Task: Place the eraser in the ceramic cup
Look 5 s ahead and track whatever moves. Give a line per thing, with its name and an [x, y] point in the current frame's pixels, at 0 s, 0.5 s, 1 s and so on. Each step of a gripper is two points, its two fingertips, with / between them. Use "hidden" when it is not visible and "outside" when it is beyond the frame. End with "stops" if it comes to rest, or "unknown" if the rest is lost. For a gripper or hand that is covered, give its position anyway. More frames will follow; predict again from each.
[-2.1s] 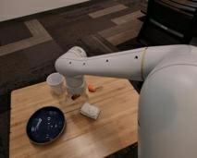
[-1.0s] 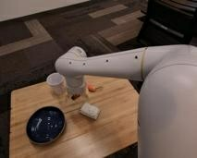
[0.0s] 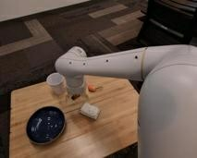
robot's right gripper: [69, 104]/[89, 102] [69, 104]/[89, 102] [70, 103]/[89, 101] [72, 100]/[90, 94] [77, 96]/[92, 86] [72, 96]/[86, 85] [70, 95]/[83, 84] [72, 94]/[82, 85] [76, 90]/[77, 89] [74, 90]/[80, 86] [68, 90]/[85, 79]

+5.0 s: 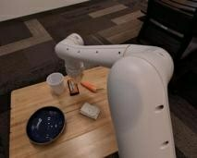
black and orange eraser: [73, 87] [73, 87] [73, 87] [73, 87] [73, 87] [73, 87] [73, 87] [74, 87] [74, 81] [74, 76] [69, 75]
robot's right gripper: [68, 90]/[85, 79] [66, 90]/[83, 80] [68, 87]/[86, 78] [69, 85]/[86, 77] [68, 86]/[85, 79] [65, 87]/[81, 80] [63, 87]/[80, 80] [72, 84]/[74, 83] [71, 78]/[73, 77] [71, 70]/[72, 69] [61, 69]/[63, 68]

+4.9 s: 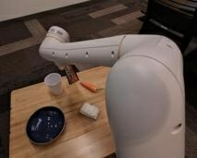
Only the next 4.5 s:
black and orange eraser: [71, 74] [59, 75] [53, 75] [50, 74] [49, 75] [48, 76] stops
robot's right gripper: [64, 69]/[66, 68] [49, 70]/[51, 69] [43, 70]/[44, 69] [38, 69]/[39, 68] [39, 70]/[40, 69] [38, 72]/[39, 71] [39, 71]/[39, 70] [39, 72]/[40, 71] [37, 75]/[41, 69] [34, 80]/[45, 63]

